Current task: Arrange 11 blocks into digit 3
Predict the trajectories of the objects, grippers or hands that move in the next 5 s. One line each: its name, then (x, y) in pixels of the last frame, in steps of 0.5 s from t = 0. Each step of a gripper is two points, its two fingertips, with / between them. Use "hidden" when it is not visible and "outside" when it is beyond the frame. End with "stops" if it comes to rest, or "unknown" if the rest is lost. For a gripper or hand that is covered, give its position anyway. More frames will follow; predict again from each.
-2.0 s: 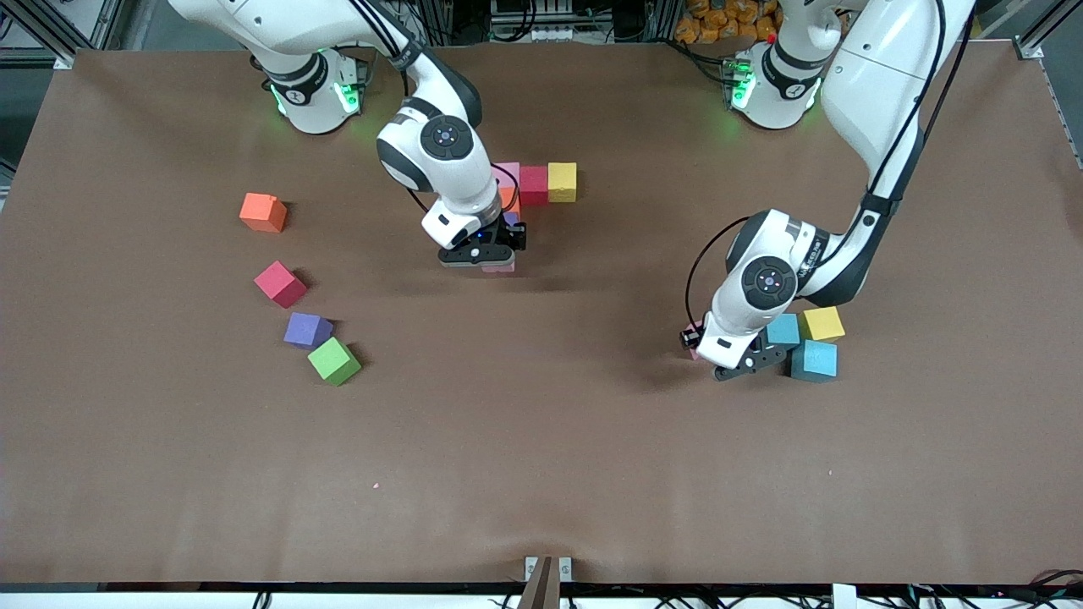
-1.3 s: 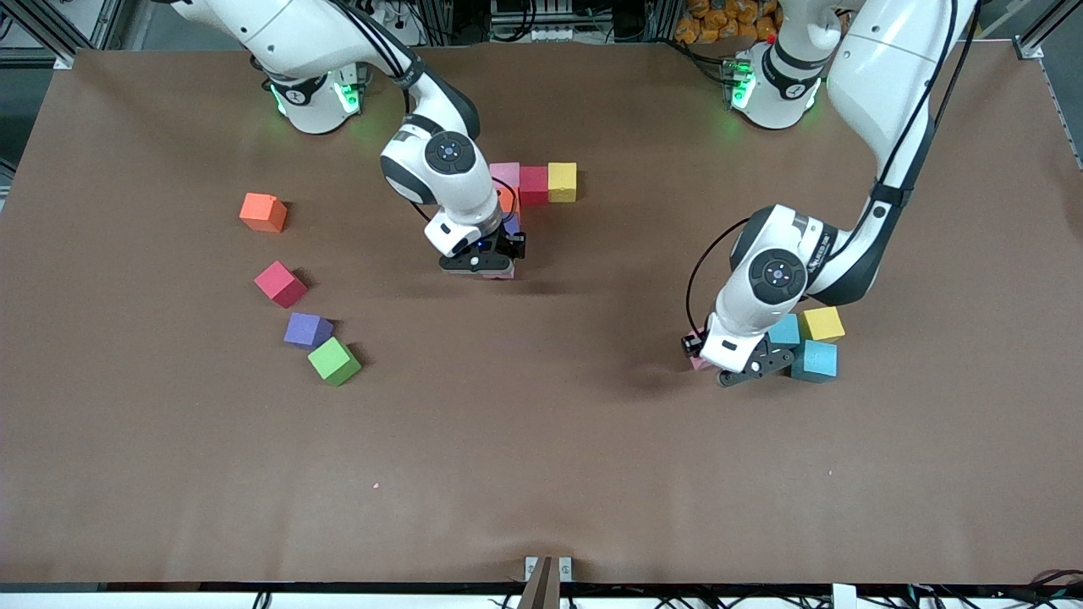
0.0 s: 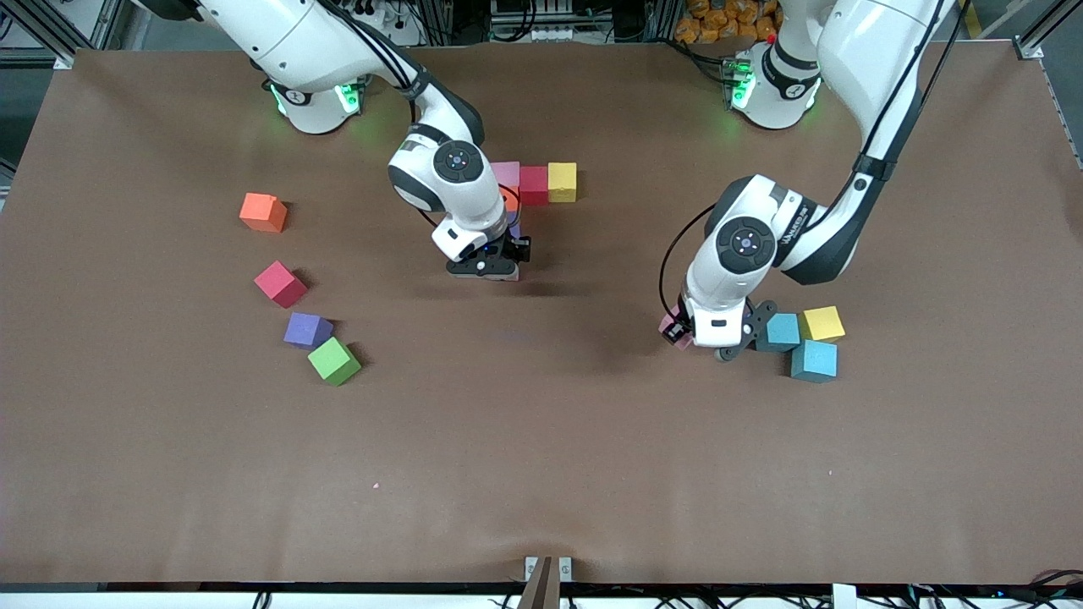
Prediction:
pink block: (680, 328) (676, 292) (647, 271) (616, 254) (586, 246) (555, 238) (545, 237) (539, 237) stops
robot's left gripper: (675, 336)/(694, 315) (673, 305)/(687, 281) (652, 283)/(662, 258) (617, 270)/(623, 244) (587, 258)/(590, 232) (554, 252)/(555, 226) (547, 249)/(544, 224) (538, 248)/(535, 223) (534, 249)/(532, 223) (534, 257)/(533, 218) (543, 251)/(549, 211)
robot's right gripper: (489, 266)/(515, 266) (489, 267)/(515, 267) (488, 267)/(515, 267) (483, 271)/(525, 272) (453, 301)/(498, 298) (369, 353)/(414, 336) (340, 367)/(381, 340) (329, 370)/(368, 341) (314, 374)/(352, 344) stops

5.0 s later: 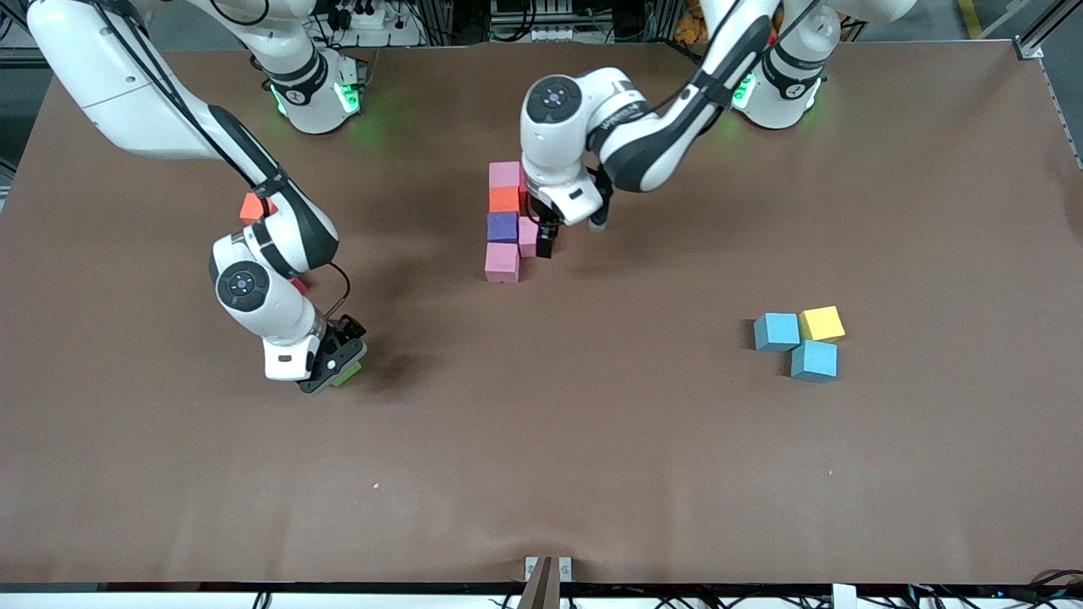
green block: (337, 362) (347, 360) (399, 339) (453, 313) (475, 304) (488, 306) (490, 309) (493, 305) (500, 298) stops
light blue block: (777, 332) (777, 332) (777, 332) (777, 332) (777, 332) (777, 332) (777, 332) (766, 331) (750, 330) (708, 309) (668, 280)
robot's left gripper: (545, 253)/(552, 212) (596, 287)/(621, 250) (639, 293)/(682, 271) (704, 311)/(754, 306) (738, 324)/(786, 328) (754, 327)/(801, 331) (757, 330)/(803, 334) (754, 332)/(795, 335) (747, 337)/(772, 331) (703, 324)/(723, 307) (661, 290)/(673, 267)
robot's right gripper: (321, 377)/(356, 347) (330, 376)/(352, 357) (391, 353)/(414, 335) (445, 320)/(471, 309) (468, 310)/(496, 305) (478, 311)/(506, 311) (482, 311)/(509, 312) (482, 310)/(508, 312) (489, 301)/(516, 302) stops

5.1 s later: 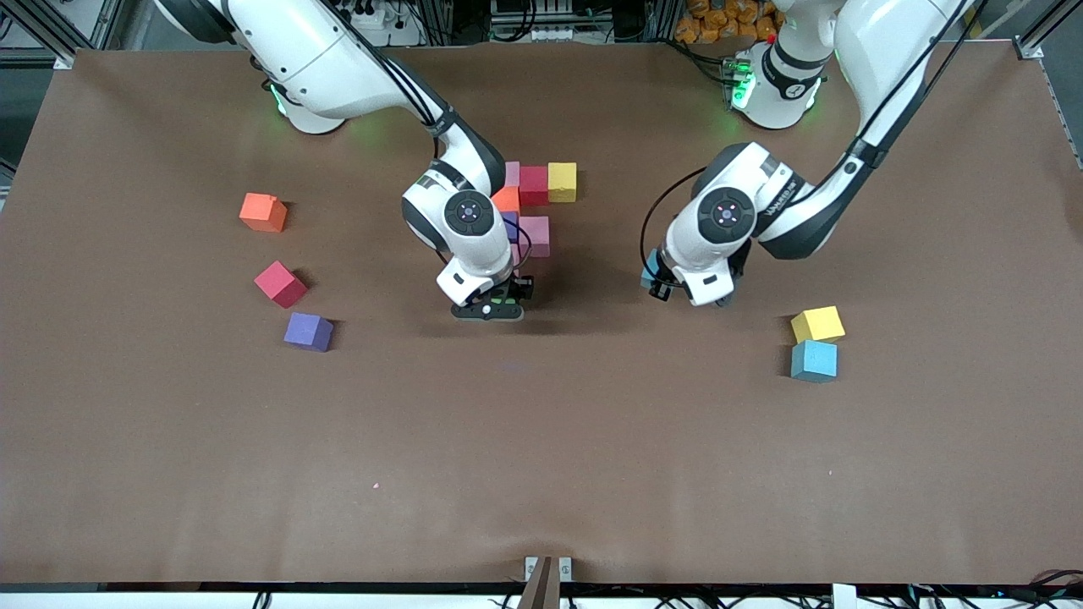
light blue block: (658, 272) (613, 250) (586, 238) (576, 237) (568, 236) stops
robot's left gripper: (656, 286)/(665, 261) (609, 260)/(611, 236) (588, 251)/(585, 227) (579, 253)/(579, 230) (566, 245)/(566, 222) (564, 248)/(564, 225) (562, 253)/(562, 230) (560, 259)/(562, 222) (566, 256)/(569, 217) (605, 269)/(612, 229) (671, 306)/(694, 269)
robot's right gripper: (489, 301)/(516, 302) (482, 300)/(518, 301) (470, 307)/(514, 309) (429, 310)/(477, 312) (351, 336)/(401, 331) (312, 348)/(363, 338) (278, 360)/(324, 335) (283, 364)/(315, 328) (287, 354)/(308, 313) (288, 354)/(307, 312) (256, 357)/(291, 316)

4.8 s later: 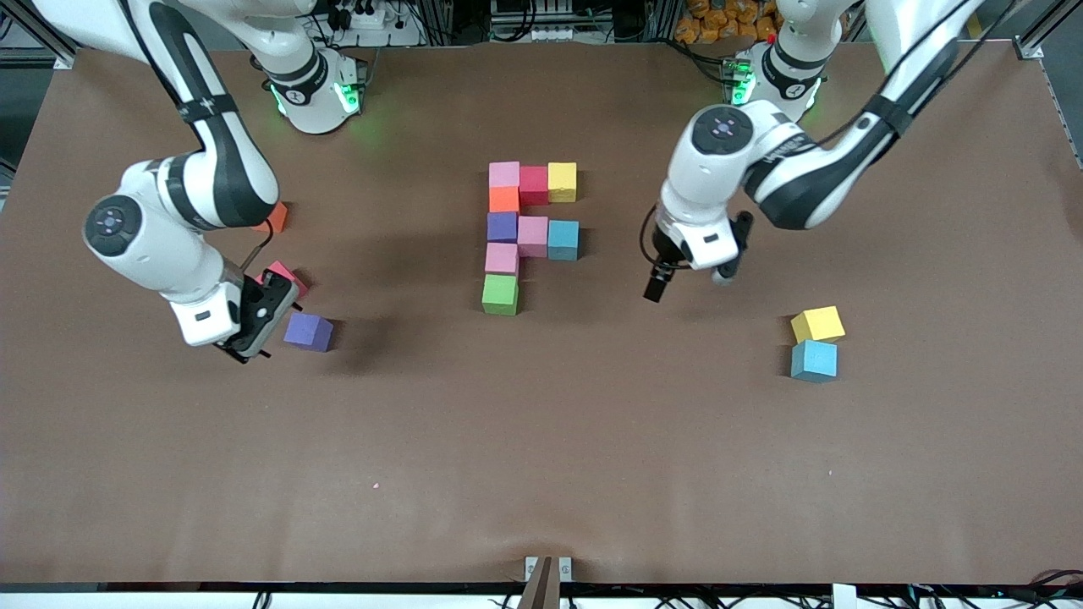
light blue block: (814, 360) (814, 360) (814, 360) (814, 360) (814, 361) (815, 361) (815, 362) (763, 358) (669, 346) (591, 321) (559, 307)
robot's left gripper: (653, 298)/(669, 259) (723, 321)/(762, 296) (790, 343)/(840, 341) (791, 357)/(840, 365) (797, 359)/(846, 366) (800, 357)/(847, 362) (804, 359)/(833, 362) (771, 364)/(798, 365) (658, 341)/(685, 345) (568, 315)/(591, 302) (549, 311)/(558, 288)
robot's right gripper: (266, 353)/(296, 310) (232, 357)/(279, 322) (217, 324)/(274, 302) (181, 251)/(245, 243) (80, 227)/(149, 224) (64, 222)/(133, 221) (22, 202)/(91, 206) (41, 217)/(111, 221) (45, 218)/(114, 222) (65, 225)/(134, 227) (75, 231)/(144, 231)

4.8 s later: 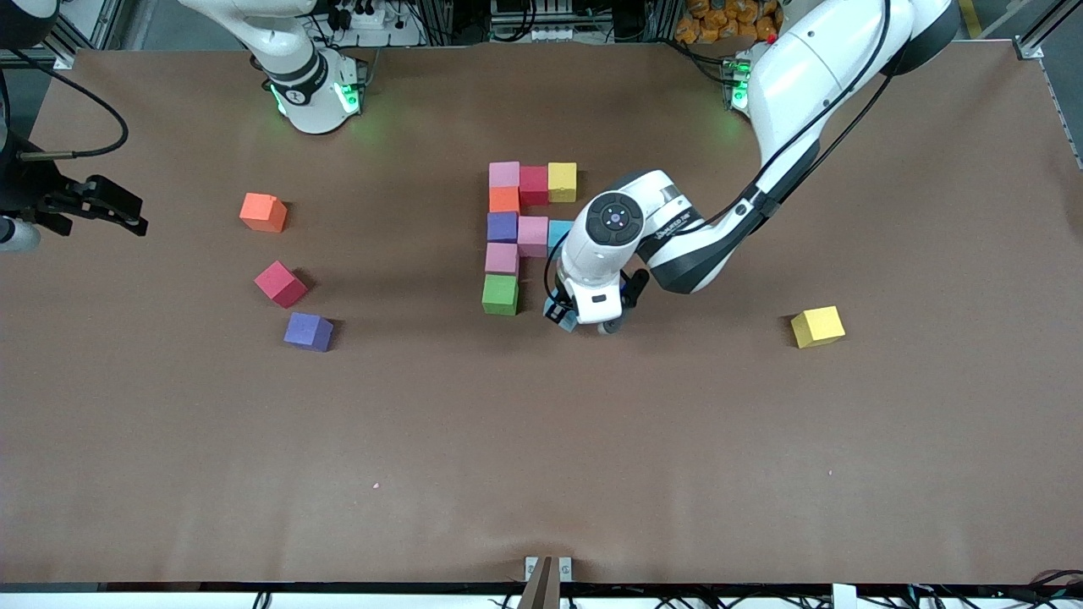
light blue block: (565, 310) (546, 302) (538, 298) stops
robot's left gripper: (555, 314)/(568, 293) (540, 310)/(542, 287) (535, 309)/(535, 285) (531, 307)/(531, 284) (528, 306)/(528, 283) (528, 311)/(529, 277) (527, 313)/(534, 272) (566, 307)/(593, 270) (657, 308)/(700, 279) (748, 300)/(798, 283) (798, 309)/(845, 297)

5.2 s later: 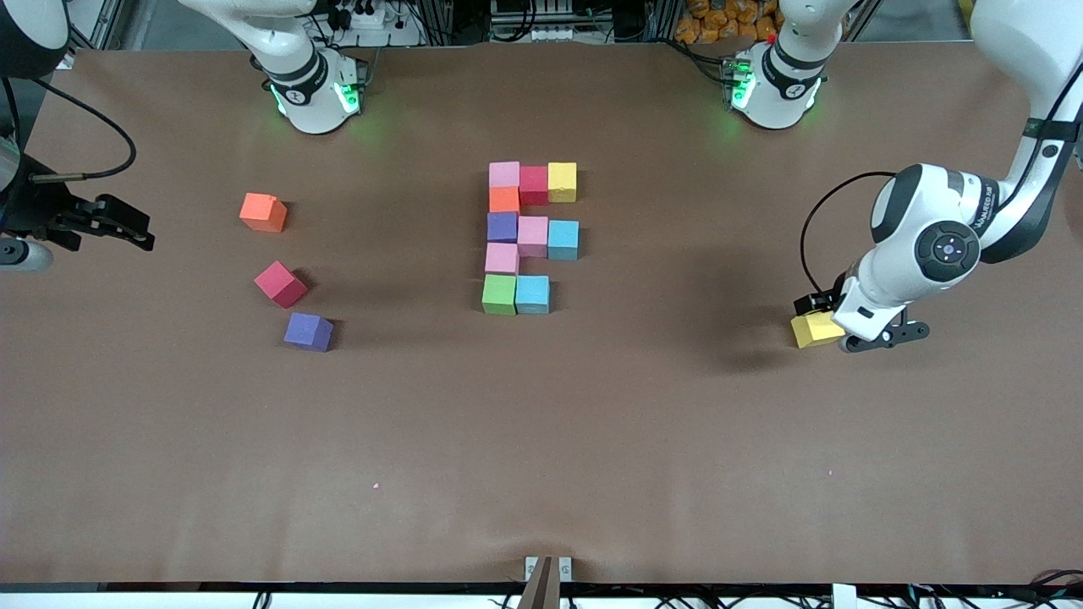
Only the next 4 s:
yellow block: (817, 326) (817, 326) (817, 326) (817, 327) (808, 329) (750, 328) (671, 317) (608, 303) (577, 299)
robot's left gripper: (806, 312)/(853, 301) (803, 321)/(848, 313) (805, 329)/(850, 321) (801, 334)/(845, 328) (806, 338)/(834, 332) (746, 343)/(769, 331) (674, 332)/(690, 312) (608, 315)/(616, 290) (583, 310)/(586, 284)

